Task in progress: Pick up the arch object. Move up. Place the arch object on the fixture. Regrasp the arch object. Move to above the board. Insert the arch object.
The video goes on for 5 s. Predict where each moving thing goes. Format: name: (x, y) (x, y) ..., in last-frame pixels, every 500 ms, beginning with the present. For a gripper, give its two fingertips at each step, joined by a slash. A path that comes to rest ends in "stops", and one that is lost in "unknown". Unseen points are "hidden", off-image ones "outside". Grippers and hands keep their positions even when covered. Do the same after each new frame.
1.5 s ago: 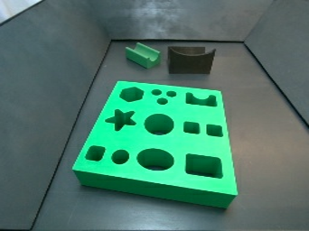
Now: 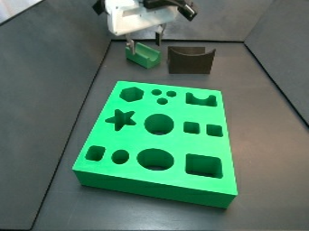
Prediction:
green arch block: (143, 55) (143, 55) (143, 55) (143, 54) (143, 51) (143, 44) (143, 30) (144, 15) (146, 0) (154, 11) (170, 21)
gripper: (158, 46)/(136, 54) (157, 55)/(136, 63) (154, 60)/(142, 65) (152, 59)/(143, 63) (152, 57)/(143, 61) (152, 48)/(143, 51) (153, 35)/(143, 39) (153, 18)/(143, 21) (153, 0)/(142, 3) (165, 19)/(152, 20) (178, 30)/(163, 29)

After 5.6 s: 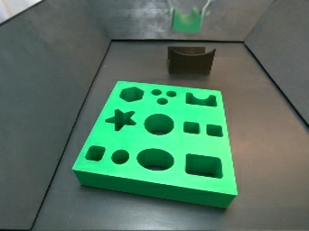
green arch block: (187, 20) (196, 3) (194, 6) (193, 16) (191, 41) (191, 51) stops
gripper: (195, 27)/(180, 26) (205, 7)/(189, 8) (205, 6)/(189, 7) (202, 20)/(187, 20) (200, 46)/(187, 45) (199, 54)/(186, 53) (208, 51)/(180, 50) (213, 29)/(182, 28) (219, 12)/(185, 9) (222, 2)/outside (221, 3)/outside

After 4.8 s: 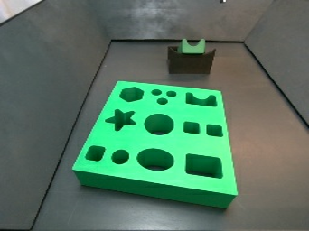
green arch block: (191, 52) (191, 52) (191, 52) (191, 52) (191, 52) (191, 52) (191, 52) (192, 48) (195, 32) (196, 8) hidden
gripper: (222, 3)/outside (220, 2)/outside outside outside outside (209, 20)/(177, 19) (205, 40)/(176, 40) (199, 52)/(182, 52) (201, 35)/(188, 34) (204, 8)/(190, 7) outside

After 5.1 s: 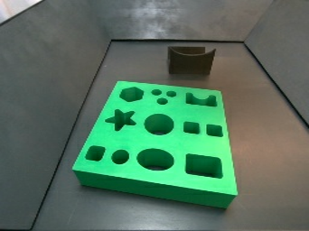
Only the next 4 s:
green arch block: hidden hidden hidden hidden (172, 10) (189, 43) (204, 71) (208, 81) (208, 89)
gripper: outside outside outside outside outside (207, 36)/(183, 35) (217, 69)/(196, 68) (219, 77)/(199, 75) (217, 93)/(199, 91)

